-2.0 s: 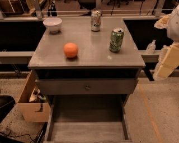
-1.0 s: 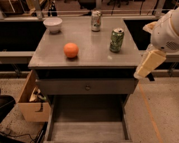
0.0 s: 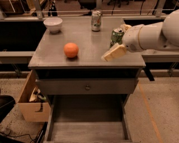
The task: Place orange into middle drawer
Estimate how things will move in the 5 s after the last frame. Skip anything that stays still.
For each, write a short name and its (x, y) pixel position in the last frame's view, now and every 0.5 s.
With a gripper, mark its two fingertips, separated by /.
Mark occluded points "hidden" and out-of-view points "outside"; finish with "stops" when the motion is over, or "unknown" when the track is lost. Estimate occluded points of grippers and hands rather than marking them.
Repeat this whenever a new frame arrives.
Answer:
orange: (71, 50) (71, 50) (71, 50) (71, 50) (71, 50) (71, 50) (71, 50) (71, 50) (71, 50) (69, 48) (67, 46)
robot gripper: (102, 59)/(121, 26) (94, 52)/(115, 25) (91, 50)/(111, 24) (89, 50)/(109, 23) (85, 50)/(104, 23) (82, 50)/(100, 24) (77, 55)/(96, 30) (73, 59)/(91, 37) (69, 60)/(86, 41) (66, 56)/(79, 40) (62, 52)/(72, 39)

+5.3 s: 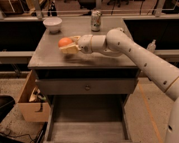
orange: (66, 45) (71, 50) (76, 55) (84, 65) (98, 85) (104, 104) (105, 109) (97, 111) (85, 111) (82, 113) (79, 115)
robot gripper: (60, 50)/(67, 39) (65, 55)/(73, 43) (70, 61)/(79, 47) (77, 72)/(87, 57) (89, 92)/(100, 76) (96, 110)/(106, 96) (98, 115)/(107, 102) (90, 116)/(99, 104) (79, 117)/(87, 105) (76, 119)/(84, 107) (74, 121)/(81, 109)

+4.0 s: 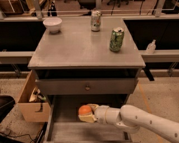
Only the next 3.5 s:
orange: (85, 111) (82, 113) (79, 115) (77, 117) (77, 119) (76, 120) stops
robot gripper: (79, 117)/(87, 105) (76, 119)/(84, 107) (74, 121)/(81, 109) (72, 123)/(79, 111) (72, 125)/(79, 113) (72, 126)/(78, 114) stops

